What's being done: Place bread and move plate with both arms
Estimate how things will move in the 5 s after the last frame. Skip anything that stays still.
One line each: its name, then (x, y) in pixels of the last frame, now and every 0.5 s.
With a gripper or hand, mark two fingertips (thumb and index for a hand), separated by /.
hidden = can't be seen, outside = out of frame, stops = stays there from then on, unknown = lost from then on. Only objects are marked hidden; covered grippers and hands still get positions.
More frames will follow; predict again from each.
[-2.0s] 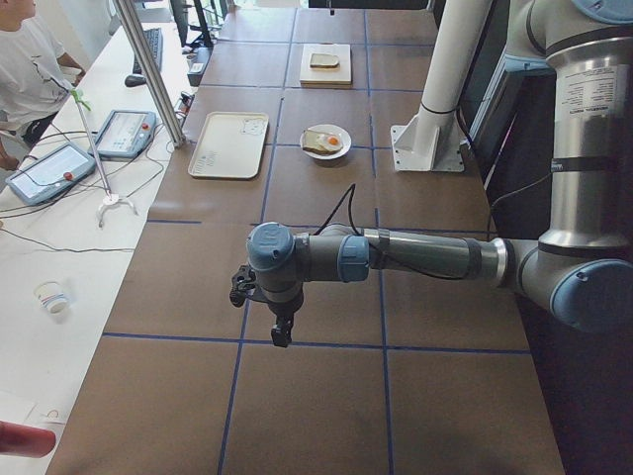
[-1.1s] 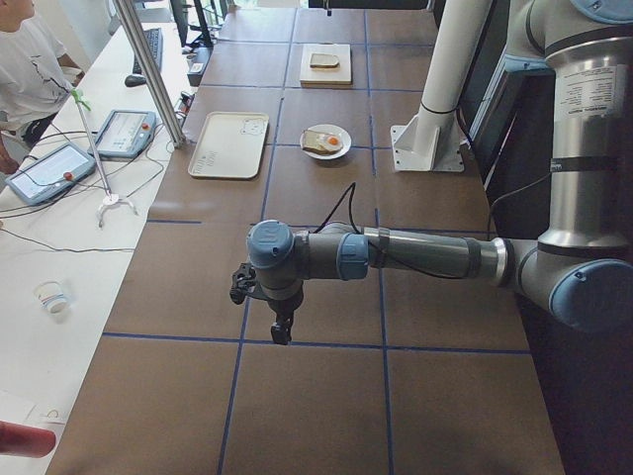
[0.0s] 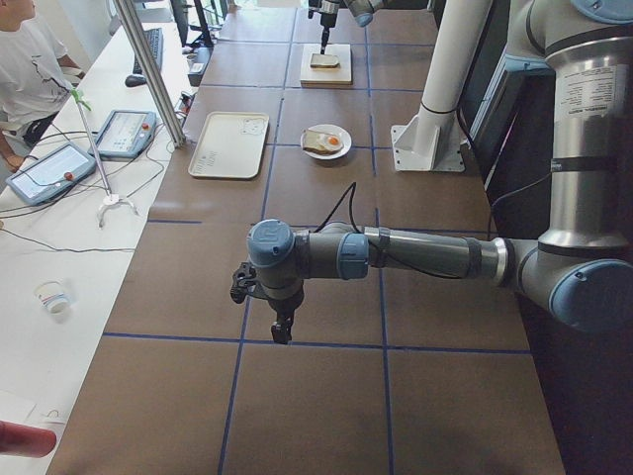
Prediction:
plain bread slice: (324, 60) (324, 60) (324, 61) (324, 62) (324, 63) (324, 63) (322, 61) (313, 56) (311, 71) (313, 93) (314, 116)
robot's right gripper: (323, 57)/(323, 52) (324, 59)/(325, 55) (325, 61)/(326, 58) (327, 62)/(327, 60) (327, 61)/(327, 61) (326, 58)/(326, 58) (326, 53)/(326, 53) (318, 46)/(318, 46) (307, 55)/(307, 55) (307, 78)/(307, 78) (313, 108)/(313, 108)

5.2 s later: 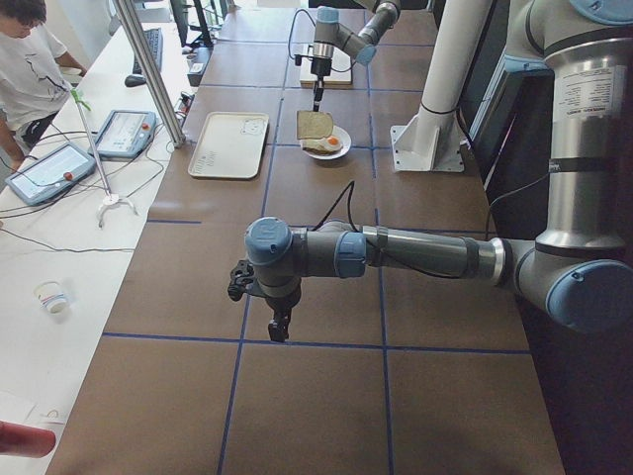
plain bread slice: (315, 125) (317, 128) (320, 132) (323, 135) stops
robot's left gripper: (285, 336)/(295, 302) (285, 336)/(295, 302) (285, 337)/(295, 302) (285, 337)/(295, 302) (285, 336)/(295, 302) (285, 336)/(295, 302) (282, 328)/(293, 295) (261, 311)/(278, 280) (257, 300)/(276, 270) (271, 272)/(287, 243) (292, 235)/(299, 208)
robot's right gripper: (316, 114)/(316, 114) (321, 122)/(321, 122) (323, 125)/(323, 125) (326, 127)/(326, 127) (328, 130)/(328, 130) (326, 130)/(325, 128) (308, 104)/(308, 96) (295, 64)/(291, 53) (309, 23)/(302, 14) (331, 6)/outside (332, 5)/outside

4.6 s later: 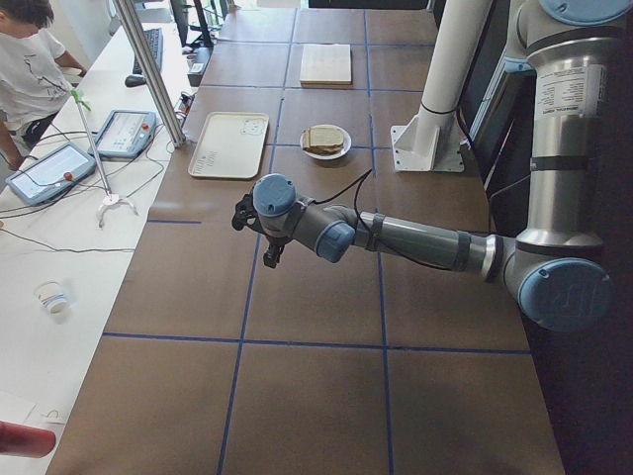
plain bread slice: (323, 138) (323, 138) (323, 138) (323, 138) (323, 138) (323, 138) (323, 137) (314, 132) (296, 123) (278, 114) (256, 120)
white round plate: (325, 142) (325, 142) (325, 142) (325, 142) (325, 142) (325, 142) (325, 141) (316, 136) (298, 127) (280, 119) (259, 125)
bread slice with fried egg: (321, 142) (321, 142) (321, 142) (321, 142) (321, 142) (321, 142) (321, 142) (311, 137) (293, 129) (275, 121) (253, 126)
robot's left gripper: (275, 263)/(289, 234) (297, 227)/(303, 200) (310, 196)/(310, 171) (327, 175)/(325, 151) (333, 167)/(329, 149) (330, 164)/(327, 152) (329, 161)/(328, 158) (330, 154)/(330, 153) (324, 142)/(324, 141) (297, 131)/(297, 130) (253, 141)/(253, 140)

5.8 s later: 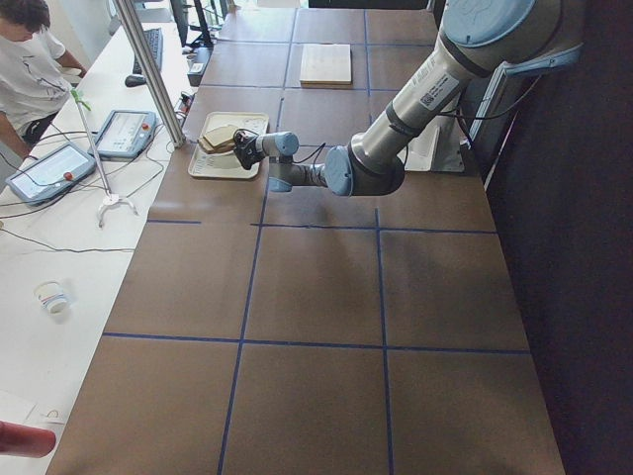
hand on the left: (31, 156)/(27, 166) (27, 159)/(23, 169) (24, 161)/(20, 171) (22, 163)/(17, 173) (25, 159)/(20, 169) (28, 140)/(29, 155) (33, 107)/(43, 131) (43, 101)/(50, 123) (54, 102)/(56, 118) (65, 102)/(61, 114) (62, 105)/(59, 116)
hand on the right: (81, 72)/(81, 80) outside outside outside (90, 55)/(96, 64) (88, 52)/(97, 61) (84, 44)/(98, 55) (80, 53)/(91, 63) (76, 66)/(84, 75) (72, 79)/(76, 87) (72, 80)/(76, 88)
robot's left gripper: (237, 151)/(235, 149) (244, 154)/(234, 135) (255, 160)/(246, 137) (258, 183)/(258, 161) (260, 226)/(273, 208) (277, 293)/(289, 265) (314, 343)/(320, 309) (318, 348)/(323, 313) stops

